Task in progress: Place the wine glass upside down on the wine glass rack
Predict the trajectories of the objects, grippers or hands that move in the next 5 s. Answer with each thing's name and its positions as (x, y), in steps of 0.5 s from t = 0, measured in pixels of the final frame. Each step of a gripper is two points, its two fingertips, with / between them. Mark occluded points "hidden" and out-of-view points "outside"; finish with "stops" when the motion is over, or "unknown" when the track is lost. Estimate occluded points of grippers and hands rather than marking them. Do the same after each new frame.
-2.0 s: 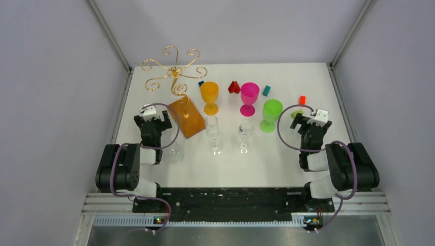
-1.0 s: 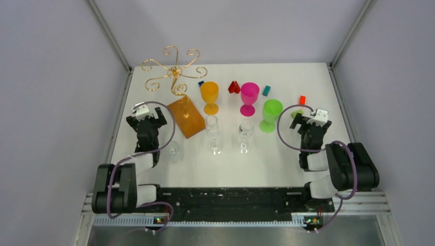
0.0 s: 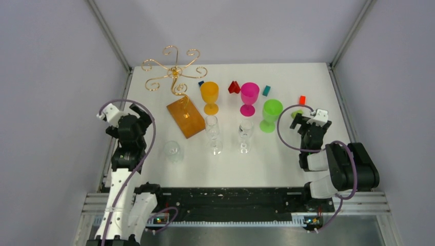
clear ribbed wine glass: (174, 152) (174, 152) (174, 152) (174, 152) (174, 152) (173, 150) (175, 150) (167, 143) (157, 135) (163, 122) (168, 118)
robot's left gripper: (128, 126)/(143, 111) (145, 143)/(156, 131) (156, 149)/(163, 141) (160, 152)/(164, 147) (162, 156)/(166, 151) (164, 154)/(167, 150) (166, 155)/(166, 154) (158, 146)/(158, 146) (147, 141)/(147, 141) (153, 129)/(153, 129) (157, 122)/(157, 122)
robot's right gripper: (298, 115)/(317, 120) (298, 115)/(317, 120) (298, 115)/(317, 120) (298, 115)/(317, 120) (298, 115)/(317, 120) (298, 115)/(317, 120) (298, 115)/(317, 120) (298, 115)/(317, 120) (302, 110)/(322, 116) (320, 77)/(342, 84) (299, 82)/(319, 77)

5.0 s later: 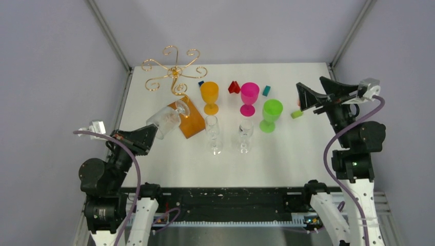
robot's right gripper: (299, 82)/(319, 76) (297, 89)/(313, 92) (290, 91)/(308, 88) (296, 89)/(315, 87) (296, 86)/(318, 86) (268, 83)/(294, 75) (279, 81)/(305, 75) (274, 83)/(302, 80) (235, 95)/(256, 88) (229, 95)/(246, 87) (227, 99)/(236, 96)

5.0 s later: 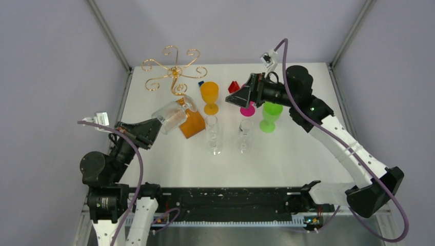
clear ribbed wine glass: (173, 116) (175, 110) (176, 105) (174, 96) (166, 76) (163, 81) (166, 88) (171, 94) (176, 103) (179, 113) (177, 107)
robot's left gripper: (162, 116)/(162, 116) (166, 112)/(166, 112) (167, 107)/(167, 107) (165, 95)/(166, 95) (157, 74)/(157, 74) (151, 70)/(151, 71) (155, 82)/(155, 83) (158, 87)/(158, 87) (161, 90)/(161, 91) (165, 102)/(165, 102) (162, 97)/(162, 97)
robot's right gripper: (227, 99)/(237, 96) (232, 98)/(232, 98) (236, 92)/(226, 95) (255, 76)/(245, 78) (241, 65)/(226, 73) (215, 61)/(201, 73) (204, 75)/(188, 87) (207, 79)/(193, 86) (206, 83)/(195, 88) (205, 83)/(197, 88) (204, 91)/(195, 96)

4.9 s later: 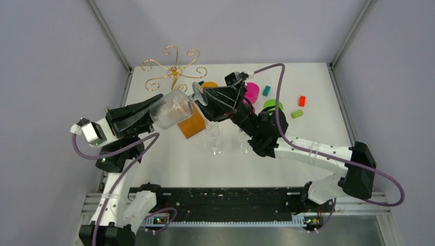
clear ribbed wine glass: (177, 107) (175, 108) (175, 108) (175, 110) (175, 109) (176, 107) (182, 99) (206, 74) (212, 54) (207, 39) (206, 40)
robot's left gripper: (162, 97)/(162, 97) (161, 97)/(161, 97) (161, 97)/(162, 98) (161, 98)/(162, 99) (162, 97)/(163, 99) (161, 94)/(165, 100) (160, 94)/(166, 104) (154, 88)/(163, 97) (139, 100)/(147, 103) (144, 114)/(150, 112) (149, 128)/(156, 126)
robot's right gripper: (204, 90)/(194, 96) (204, 96)/(198, 98) (203, 97)/(200, 99) (201, 100)/(201, 100) (200, 99)/(200, 99) (202, 99)/(202, 99) (203, 97)/(203, 97) (235, 71)/(235, 71) (228, 46)/(228, 46) (208, 33)/(208, 33) (207, 38)/(207, 38)

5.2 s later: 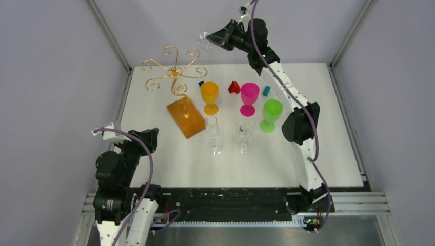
clear ribbed wine glass: (207, 41) (204, 39) (200, 40) (196, 44) (194, 49) (192, 52) (192, 54) (192, 54) (192, 54) (192, 61) (194, 66)
robot's right gripper: (206, 38)/(206, 38) (204, 36)/(204, 36) (204, 34)/(204, 34) (199, 38)/(199, 38) (196, 41)/(196, 41) (193, 45)/(193, 45) (192, 47)/(192, 47) (192, 48)/(192, 48) (193, 49)/(193, 49) (191, 54)/(191, 54) (192, 58)/(192, 58)

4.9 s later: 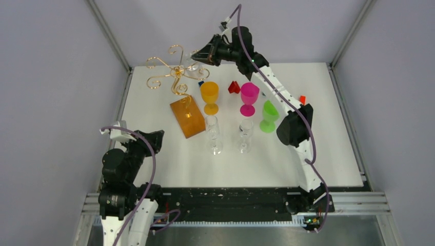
clear ribbed wine glass: (193, 67) (198, 65) (200, 63) (200, 60) (202, 58) (202, 55) (202, 53) (201, 54) stops
robot's right gripper: (192, 58)/(192, 58) (196, 56)/(196, 56) (199, 54)/(199, 54) (201, 51)/(201, 51) (205, 49)/(205, 49) (207, 46)/(207, 46) (205, 44)/(205, 44) (203, 44)/(203, 44) (201, 43)/(201, 43) (200, 44)/(200, 44) (200, 46)/(200, 46)

